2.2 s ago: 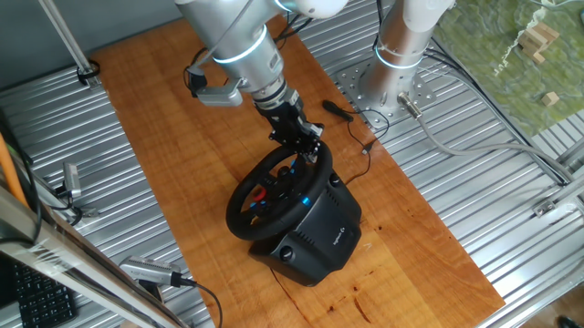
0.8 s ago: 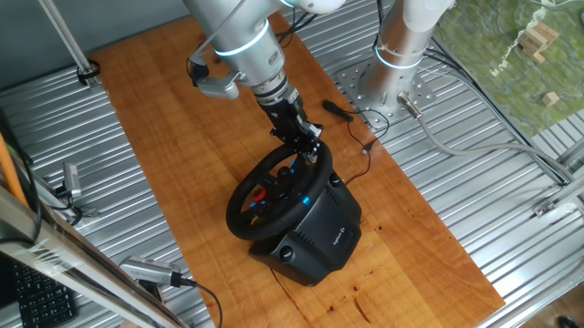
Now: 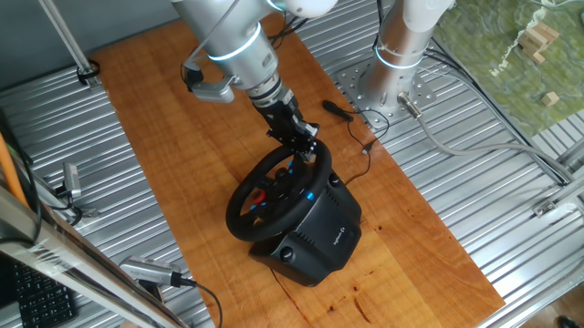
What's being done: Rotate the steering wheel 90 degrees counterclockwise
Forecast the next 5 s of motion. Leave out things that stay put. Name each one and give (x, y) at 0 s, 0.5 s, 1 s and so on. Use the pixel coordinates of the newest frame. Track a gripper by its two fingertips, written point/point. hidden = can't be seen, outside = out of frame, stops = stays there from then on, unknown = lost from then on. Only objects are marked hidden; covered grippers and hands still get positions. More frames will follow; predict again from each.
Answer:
gripper: (309, 156)/(309, 156) (305, 155)/(305, 155) (301, 153)/(301, 153) (297, 155)/(297, 155) (295, 155)/(295, 155) (294, 153)/(294, 153) (293, 150)/(293, 150) (291, 151)/(291, 151) (289, 152)/(289, 152) (287, 152)/(287, 152) (284, 153)/(284, 153)

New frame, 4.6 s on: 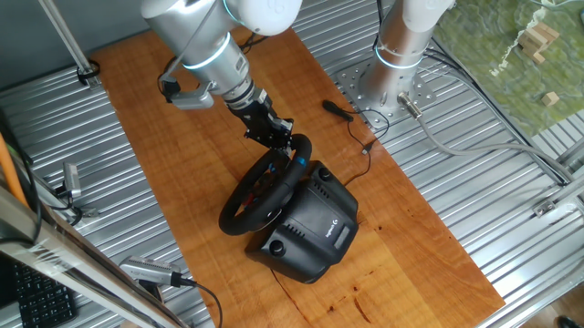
gripper: (286, 152)/(286, 152) (284, 153)/(284, 153) (282, 153)/(282, 153) (278, 155)/(278, 155) (276, 156)/(276, 156) (274, 158)/(274, 158) (274, 160)/(274, 160) (273, 162)/(273, 162) (271, 165)/(271, 165) (267, 170)/(267, 170) (265, 173)/(265, 173)

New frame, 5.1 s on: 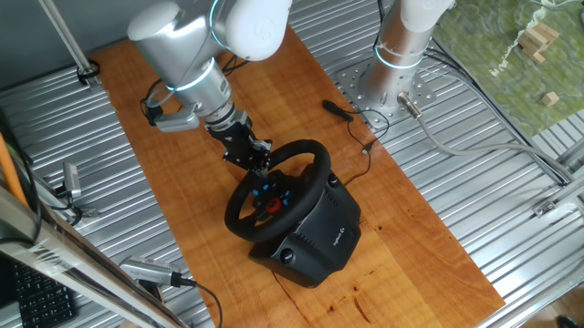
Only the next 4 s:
gripper: (265, 173)/(265, 173) (263, 176)/(263, 176) (263, 177)/(263, 177) (263, 177)/(263, 177) (263, 177)/(263, 177) (263, 177)/(263, 177) (259, 159)/(259, 159) (266, 126)/(266, 126) (279, 109)/(279, 109)

